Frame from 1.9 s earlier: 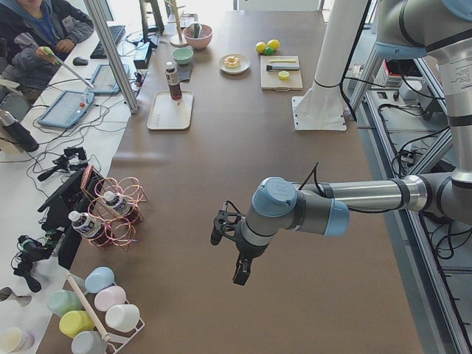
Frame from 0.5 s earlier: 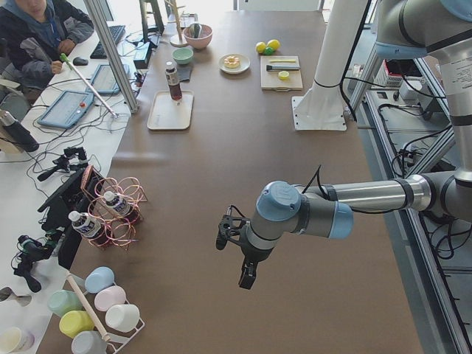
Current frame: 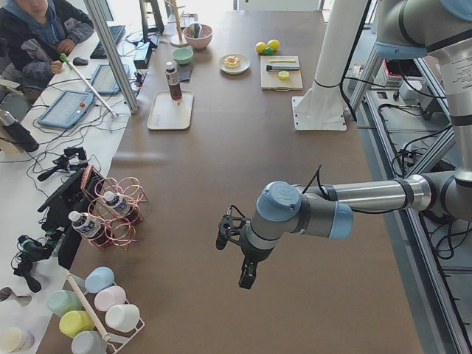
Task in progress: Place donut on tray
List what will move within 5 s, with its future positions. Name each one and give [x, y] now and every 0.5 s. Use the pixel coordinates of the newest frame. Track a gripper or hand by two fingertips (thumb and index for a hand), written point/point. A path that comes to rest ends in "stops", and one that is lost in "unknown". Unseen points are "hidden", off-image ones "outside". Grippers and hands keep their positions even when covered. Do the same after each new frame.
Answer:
human hand on the left: [60, 63]/[61, 69] [60, 63]/[61, 69] [60, 63]/[61, 69] [60, 63]/[61, 69] [65, 63]/[69, 67] [71, 63]/[78, 64] [76, 63]/[86, 62] stops
robot's right gripper: [245, 1]/outside [245, 2]/outside [246, 3]/outside [246, 10]/[245, 4] [242, 23]/[242, 18] [237, 38]/[238, 33] [235, 50]/[235, 44] [234, 56]/[234, 51] stops

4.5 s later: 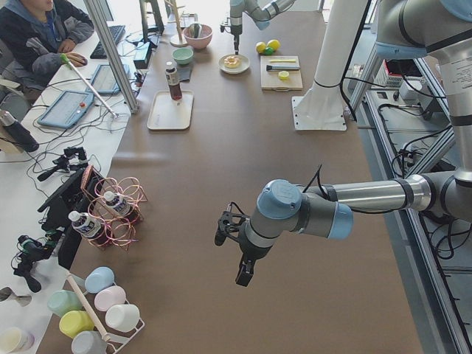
round cream plate: [235, 64] [234, 64] [234, 64] [233, 63] [231, 59] [229, 61] [231, 69] [233, 75] [234, 79] [235, 83] [235, 83]
robot's left gripper: [239, 280]/[245, 252] [238, 280]/[245, 252] [238, 280]/[245, 252] [237, 279]/[244, 251] [231, 256]/[236, 228] [209, 195]/[216, 173] [213, 135]/[215, 116] [228, 106]/[228, 89] [233, 99]/[233, 83] [235, 97]/[234, 86] [235, 96]/[234, 88]
robot's right gripper: [236, 55]/[236, 51] [235, 55]/[236, 52] [234, 56]/[234, 54] [234, 54]/[234, 54] [233, 51]/[233, 51] [231, 52]/[231, 52] [231, 61]/[231, 61] [236, 68]/[236, 68] [241, 72]/[241, 71] stops

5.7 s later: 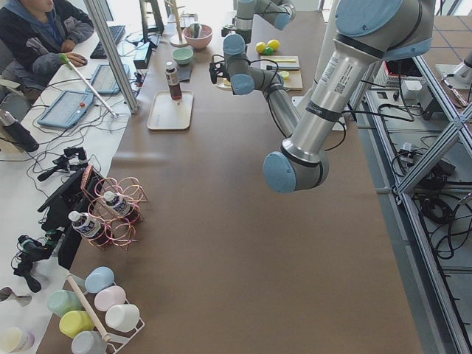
glazed donut: [231, 81] [213, 90] [194, 98] [178, 106] [168, 111] [160, 113] [161, 111] stops
round cream plate: [235, 83] [217, 91] [199, 100] [183, 107] [172, 113] [164, 116] [166, 114] stops
human hand on the left: [76, 63]/[86, 62] [76, 63]/[86, 62] [76, 63]/[86, 62] [76, 63]/[86, 62] [76, 63]/[86, 62] [75, 62]/[85, 60] [72, 56]/[80, 53] [71, 55]/[78, 51] [70, 54]/[77, 50] [69, 54]/[76, 52] [67, 55]/[73, 59]
robot's left gripper: [235, 93]/[234, 91] [229, 98]/[228, 97] [206, 109]/[206, 108] [183, 117]/[183, 115] [174, 120]/[173, 119] [172, 123]/[172, 122] [175, 121]/[174, 120] [177, 122]/[176, 121] [179, 125]/[176, 120] [177, 134]/[173, 120] [167, 159]/[172, 142]
robot's right gripper: [239, 71]/[240, 69] [231, 66]/[235, 60] [224, 52]/[231, 47] [219, 40]/[226, 34] [216, 31]/[222, 24] [212, 30]/[218, 23] [214, 26]/[220, 19] [219, 18]/[224, 12] [220, 16]/[225, 10] [219, 13]/[224, 7] [218, 9]/[222, 3]

